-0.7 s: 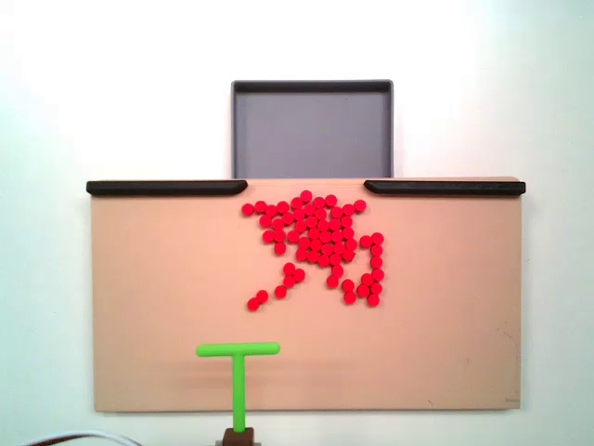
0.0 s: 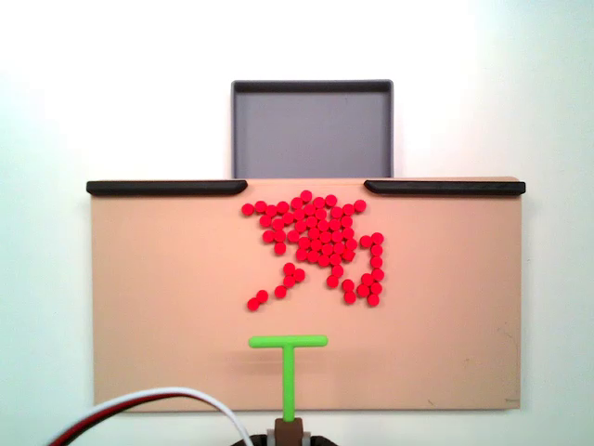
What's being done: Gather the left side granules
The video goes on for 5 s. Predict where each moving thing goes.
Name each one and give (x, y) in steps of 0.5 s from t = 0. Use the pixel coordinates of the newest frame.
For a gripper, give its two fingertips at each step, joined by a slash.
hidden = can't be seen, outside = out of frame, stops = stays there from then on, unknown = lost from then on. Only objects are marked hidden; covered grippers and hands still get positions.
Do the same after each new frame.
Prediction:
green T-shaped pusher with brown handle: (289, 384) (289, 385) (289, 386) (290, 387) (296, 384) (305, 372) (286, 378) (226, 404) (191, 386) (168, 357) (173, 337)
black robot gripper: (271, 432)/(307, 433) (271, 433)/(307, 434) (271, 434)/(307, 435) (272, 435)/(308, 436) (278, 430)/(314, 432) (277, 414)/(314, 422) (243, 411)/(274, 432) (175, 421)/(193, 444) (136, 392)/(147, 417) (113, 356)/(117, 382) (119, 334)/(122, 359)

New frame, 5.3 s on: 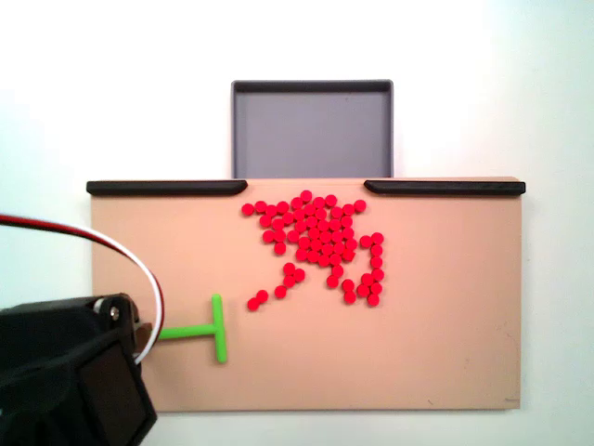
green T-shaped pusher with brown handle: (189, 332) (192, 313) (207, 295) (218, 294) (248, 293) (274, 298) (260, 301) (199, 324) (245, 367) (295, 374) (311, 374)
red round granule: (252, 305) (252, 305) (252, 305) (258, 307) (286, 310) (310, 315) stops
red round granule: (262, 296) (262, 296) (262, 296) (264, 295) (287, 299) (310, 303) stops
red round granule: (280, 292) (280, 292) (280, 292) (280, 292) (297, 291) (315, 292) stops
red round granule: (289, 282) (289, 282) (289, 282) (289, 282) (291, 282) (309, 282) stops
red round granule: (299, 275) (299, 275) (299, 275) (299, 275) (301, 275) (318, 275) stops
red round granule: (289, 269) (289, 269) (289, 269) (289, 269) (291, 269) (309, 269) stops
black robot gripper: (135, 325)/(137, 349) (140, 306)/(142, 329) (155, 285)/(156, 309) (169, 283)/(169, 308) (202, 282)/(202, 306) (231, 287)/(231, 311) (215, 292)/(217, 316) (144, 334)/(155, 367) (211, 400)/(246, 417) (279, 415)/(316, 414) (294, 414)/(331, 414)

